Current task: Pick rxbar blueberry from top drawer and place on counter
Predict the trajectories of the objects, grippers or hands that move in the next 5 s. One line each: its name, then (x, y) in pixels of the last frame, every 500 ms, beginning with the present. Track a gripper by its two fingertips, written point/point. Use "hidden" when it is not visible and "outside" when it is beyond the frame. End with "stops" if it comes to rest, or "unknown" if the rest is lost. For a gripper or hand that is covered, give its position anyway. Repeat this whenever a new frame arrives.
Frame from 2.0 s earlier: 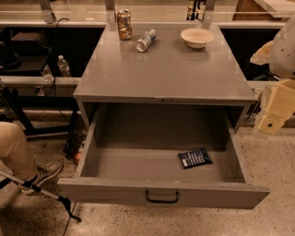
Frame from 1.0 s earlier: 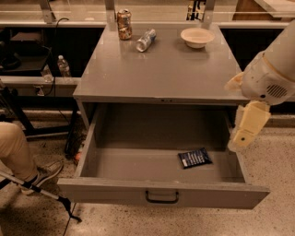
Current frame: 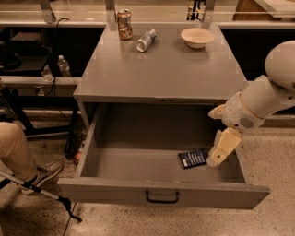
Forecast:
robot gripper with yellow fingers: (209, 114)/(211, 164) (209, 114)/(210, 163) (208, 113)/(209, 161) (207, 118)/(208, 164) (204, 124)/(205, 168) (200, 129)/(203, 173) (195, 133)/(200, 178) (192, 138)/(197, 177) (188, 148)/(191, 173) (189, 152)/(191, 170) (192, 151)/(194, 168)

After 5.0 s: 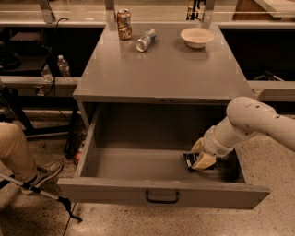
dark blue rxbar snack bar: (200, 161) (208, 148) (216, 135) (216, 131) (217, 117) (218, 97) (212, 83) (200, 80) (193, 78) (191, 76) (189, 76)
robot gripper with yellow fingers: (192, 151)/(194, 168) (199, 139)/(200, 157) (207, 125)/(208, 145) (208, 122)/(208, 141) (210, 106)/(209, 126) (211, 84)/(209, 107) (205, 70)/(204, 92) (192, 68)/(193, 88) (184, 68)/(185, 85) (182, 66)/(184, 83) (181, 65)/(183, 82)

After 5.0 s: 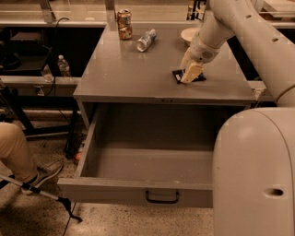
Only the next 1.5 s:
robot gripper with yellow fingers: (181, 65)/(183, 82) (181, 54)/(186, 91) (190, 50)/(194, 92) (198, 47)/(200, 91)

